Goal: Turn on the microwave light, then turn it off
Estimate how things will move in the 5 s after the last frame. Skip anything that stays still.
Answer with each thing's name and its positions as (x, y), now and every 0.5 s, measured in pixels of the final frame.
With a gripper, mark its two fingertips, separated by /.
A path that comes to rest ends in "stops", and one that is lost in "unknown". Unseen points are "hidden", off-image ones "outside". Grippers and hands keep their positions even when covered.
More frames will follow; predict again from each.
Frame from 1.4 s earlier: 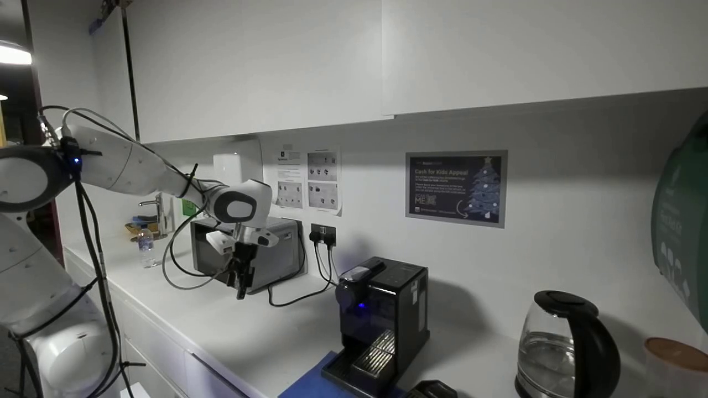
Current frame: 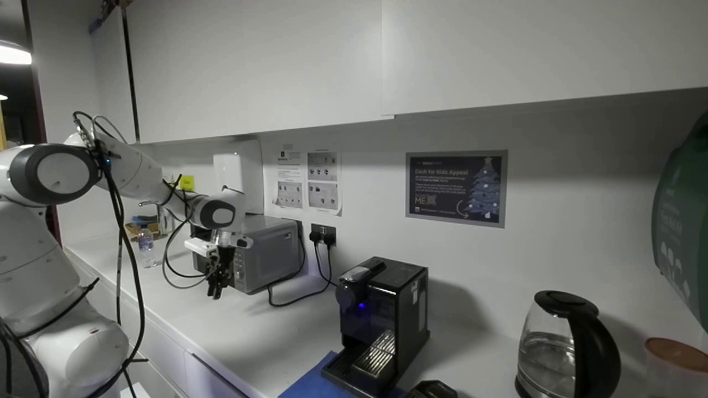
gripper: (217, 300)/(211, 296) (221, 290)/(221, 290) (232, 282)/(232, 282) (237, 273)/(237, 273) stops

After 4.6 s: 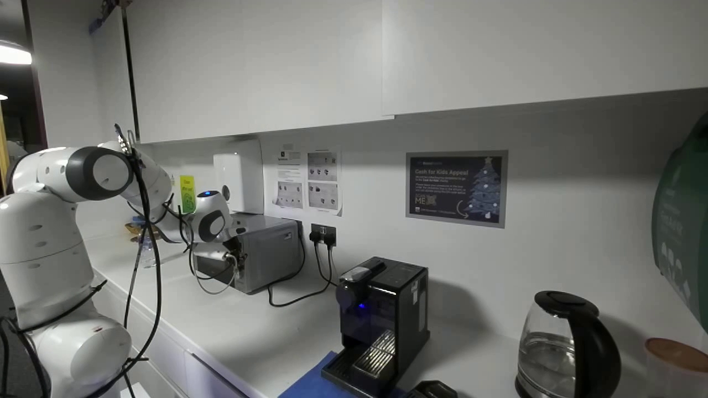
gripper: (240, 271)/(240, 271) (240, 270)/(240, 270) (240, 269)/(240, 269) (241, 270)/(241, 270) (242, 268)/(242, 268) (241, 268)/(241, 268) (240, 270)/(240, 270) (240, 272)/(240, 272) (234, 273)/(234, 273) (212, 273)/(212, 273) (203, 275)/(203, 275)

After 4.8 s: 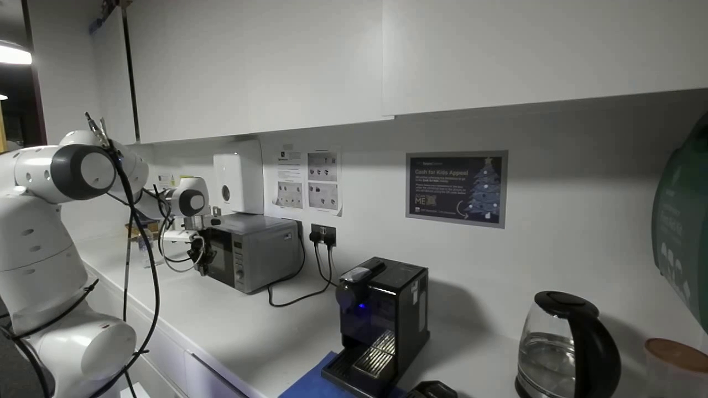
gripper: (206, 275)/(206, 275) (199, 272)/(198, 272) (191, 264)/(191, 264) (184, 259)/(184, 259) (182, 256)/(182, 256) (182, 256)/(182, 256) (182, 256)/(182, 256) (181, 257)/(181, 257) (178, 261)/(178, 261) (179, 265)/(178, 265) (182, 268)/(182, 268)

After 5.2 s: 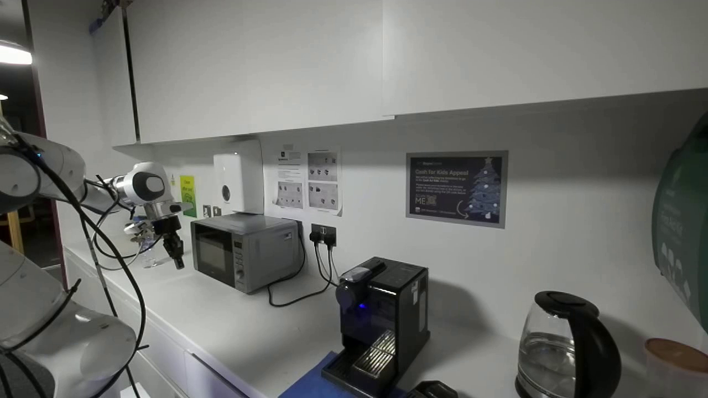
gripper: (182, 268)/(182, 268) (183, 268)/(183, 268) (183, 268)/(183, 268) (183, 268)/(183, 268) (183, 268)/(183, 268) (183, 268)/(183, 268) (191, 272)/(191, 272) (208, 275)/(208, 275) (217, 274)/(217, 274) (226, 272)/(226, 271) (231, 269)/(231, 269)

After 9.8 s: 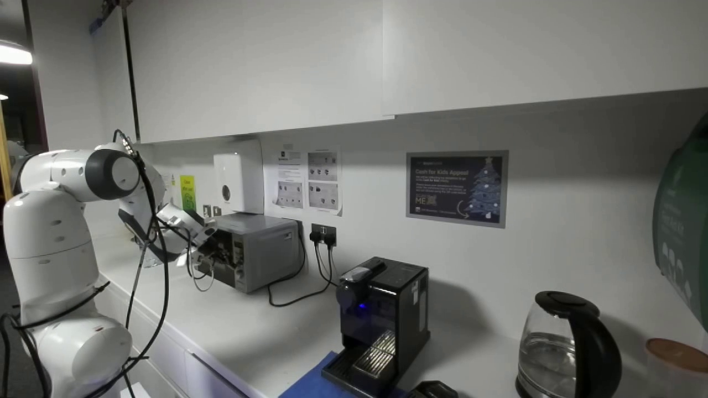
gripper: (235, 267)/(235, 267) (236, 263)/(236, 263) (232, 267)/(232, 267) (222, 270)/(222, 270) (212, 271)/(212, 271) (200, 267)/(200, 267) (189, 267)/(189, 267) (180, 267)/(180, 267) (179, 262)/(179, 262) (179, 258)/(179, 258) (180, 257)/(177, 256)

